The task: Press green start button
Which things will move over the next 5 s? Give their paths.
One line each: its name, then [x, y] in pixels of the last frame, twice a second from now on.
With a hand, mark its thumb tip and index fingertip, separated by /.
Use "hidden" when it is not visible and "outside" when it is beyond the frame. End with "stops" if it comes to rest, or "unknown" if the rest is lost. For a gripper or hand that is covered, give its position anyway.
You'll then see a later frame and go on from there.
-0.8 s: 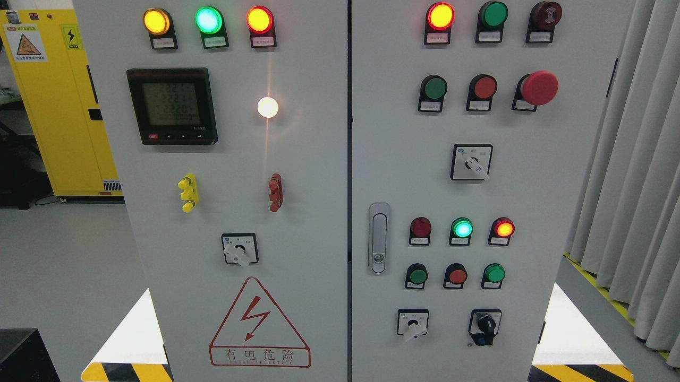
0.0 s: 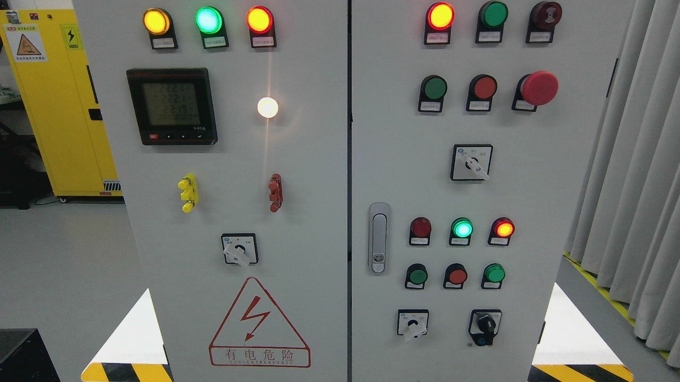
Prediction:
robot hand: outside outside [440, 370]/[432, 330] [454, 343]/[440, 296] [457, 328]/[440, 283] [449, 325]/[431, 281] [442, 322]/[425, 280] [438, 321]/[421, 280] stops

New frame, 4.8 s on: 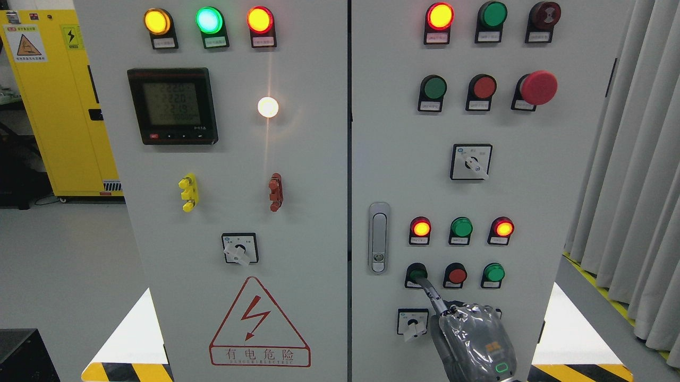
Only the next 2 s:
robot hand: [435, 318]/[418, 278] [433, 322]/[420, 277] [431, 325]/[422, 276] [429, 335]/[425, 282] [424, 357]/[430, 297]

